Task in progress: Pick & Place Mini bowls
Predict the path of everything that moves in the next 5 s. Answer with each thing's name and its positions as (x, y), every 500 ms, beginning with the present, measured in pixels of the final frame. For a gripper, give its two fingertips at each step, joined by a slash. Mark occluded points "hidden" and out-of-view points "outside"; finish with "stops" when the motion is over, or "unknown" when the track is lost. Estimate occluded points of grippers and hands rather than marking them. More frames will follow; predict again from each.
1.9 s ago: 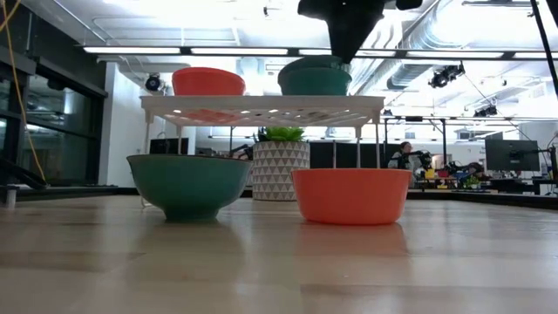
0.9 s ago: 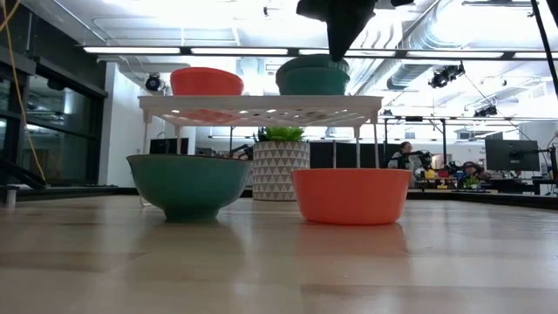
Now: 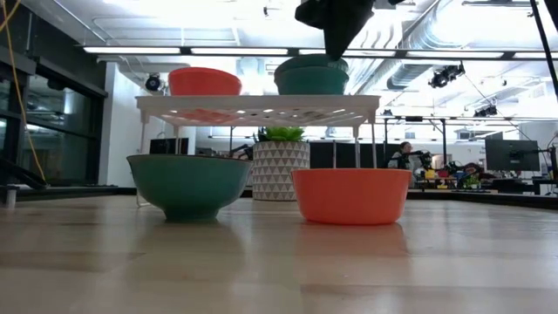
robot's right gripper: (334, 59)/(332, 60) (336, 61)/(328, 62) (338, 59)/(331, 61) (331, 31)/(330, 36) (315, 39)/(315, 39) (321, 8)/(321, 8) (331, 31)/(331, 31) (325, 54)/(325, 54) (319, 30)/(319, 30) outside outside

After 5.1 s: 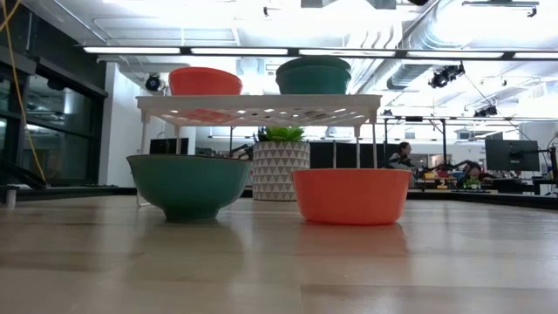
coral mini bowl: (351, 196) (351, 196) (351, 196) (351, 196) (351, 196) (351, 196) (351, 196) (351, 196) (347, 195) (366, 193) (372, 116)
robot's right gripper: outside (425, 33)/(425, 33) (439, 75)/(431, 80) (409, 59)/(379, 79) (371, 21)/(347, 41) (382, 78)/(349, 91) (427, 172)/(391, 173) (405, 198)/(381, 194) (384, 195)/(378, 194) (394, 191)/(394, 191) (405, 98)/(405, 98)

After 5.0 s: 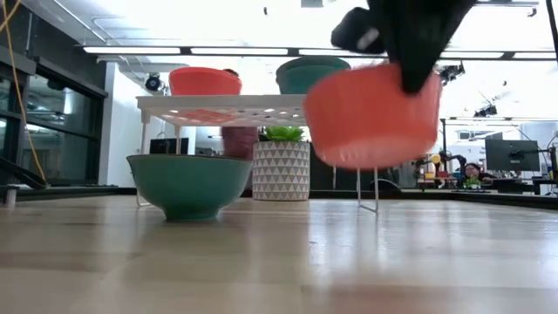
coral mini bowl: (372, 116) (321, 29) (291, 2) hidden hidden hidden hidden hidden hidden hidden (263, 1)
robot's right gripper: (405, 98)/(405, 98) outside outside outside outside outside outside outside outside outside outside

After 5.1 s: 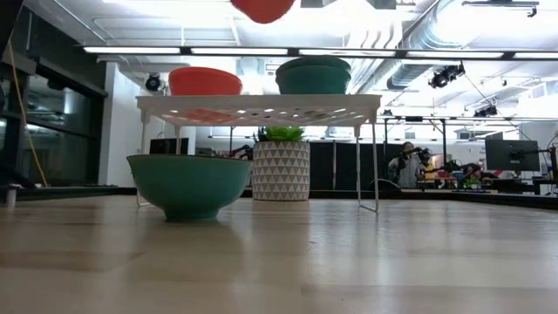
coral mini bowl: (263, 1) (237, 24) (210, 46) (216, 59) (215, 59) (211, 57) (206, 55) (200, 55) (201, 58) stops
robot's left gripper: outside (186, 9)/(186, 9) (188, 35)/(188, 35) (192, 50)/(192, 50) (194, 51)/(194, 51) (192, 46)/(192, 46) (190, 45)/(190, 45) (187, 42)/(187, 42) (188, 47)/(187, 46) (198, 48)/(187, 43) (205, 37)/(195, 31)

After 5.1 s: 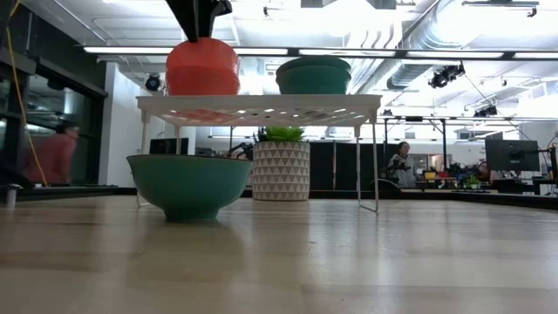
coral mini bowl: (203, 61) (207, 61) (211, 60) (214, 64) (215, 71) (215, 71) (215, 71) (215, 71) (215, 74) stops
coral mini bowl: (203, 82) (205, 82) (207, 83) (210, 83) stops
robot's left gripper: (205, 37)/(195, 31) (202, 36)/(196, 32) (200, 36)/(200, 36) (200, 38)/(200, 38) (200, 43)/(197, 41) (205, 42)/(192, 37) (199, 40)/(198, 40) (198, 39)/(198, 39) (197, 38)/(197, 38) (201, 51)/(201, 51) (194, 23)/(194, 23)

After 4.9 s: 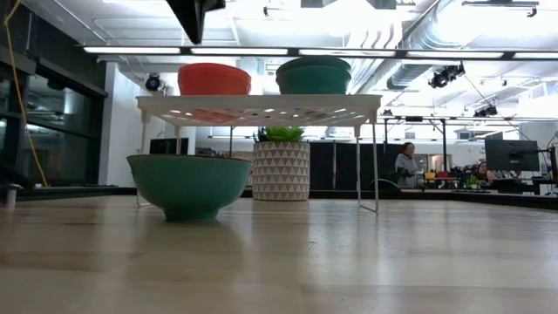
robot's left gripper: (198, 33)/(198, 33) outside outside outside outside outside outside outside outside outside outside
robot's right gripper: outside outside outside outside outside outside outside outside outside outside/(237, 16) (233, 85)/(223, 85)

